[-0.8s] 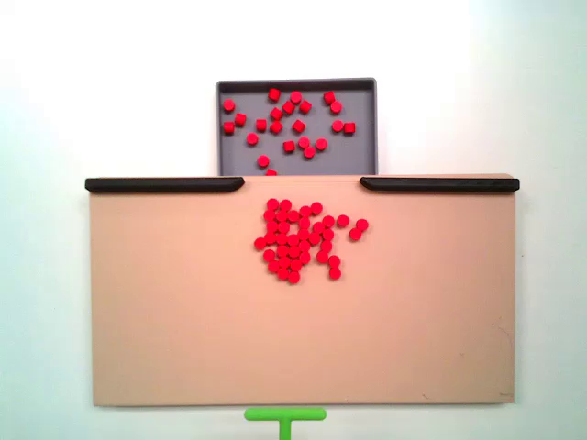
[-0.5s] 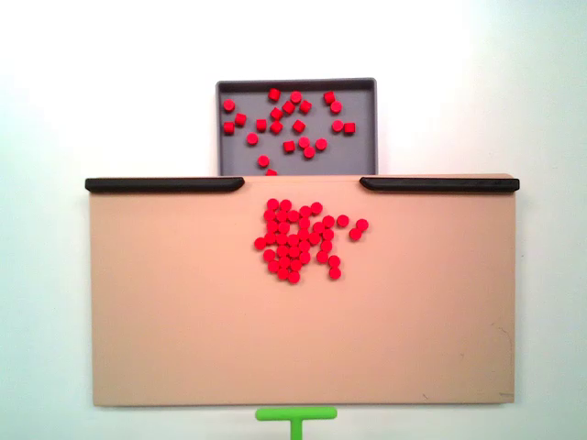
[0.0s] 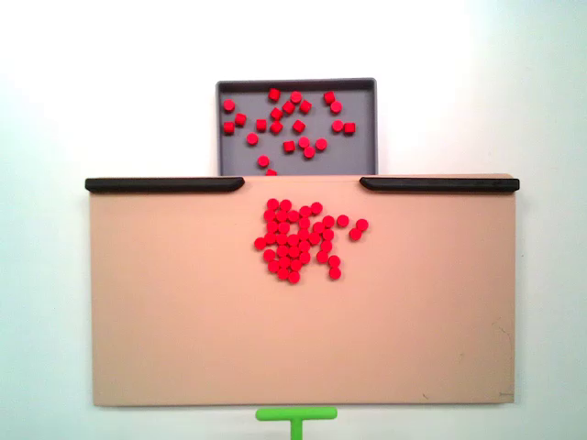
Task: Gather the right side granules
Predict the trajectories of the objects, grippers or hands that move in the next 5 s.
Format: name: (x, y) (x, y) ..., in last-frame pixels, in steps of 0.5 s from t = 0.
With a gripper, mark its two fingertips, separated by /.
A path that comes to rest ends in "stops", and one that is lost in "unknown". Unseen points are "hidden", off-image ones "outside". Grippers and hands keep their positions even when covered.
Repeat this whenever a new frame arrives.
green T-shaped pusher: (296, 431) (296, 431) (292, 430) (288, 429) (287, 429) (325, 417) (361, 380) (379, 330) (396, 280) (397, 253) (381, 242)
black robot gripper: outside outside outside outside outside outside outside outside (458, 262)/(452, 282) (449, 254)/(444, 274) (433, 241)/(430, 261)

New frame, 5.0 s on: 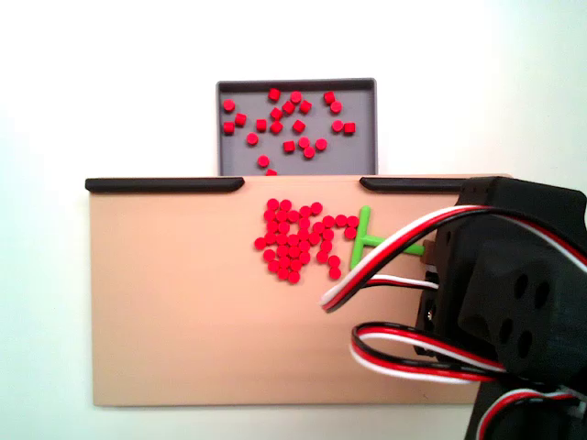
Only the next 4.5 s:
pile of red granules: (300, 238) (296, 239) (291, 239) (288, 239) stops
green T-shaped pusher: (381, 242) (362, 244) (345, 244) (337, 244) (335, 246) (332, 250) (332, 282) (323, 351) (308, 402) (308, 414)
black robot gripper: (433, 241)/(430, 261) (414, 240)/(412, 260) (396, 239)/(395, 259) (387, 237)/(385, 258) (384, 239)/(382, 259) (382, 244)/(380, 264) (391, 280)/(387, 301) outside outside outside

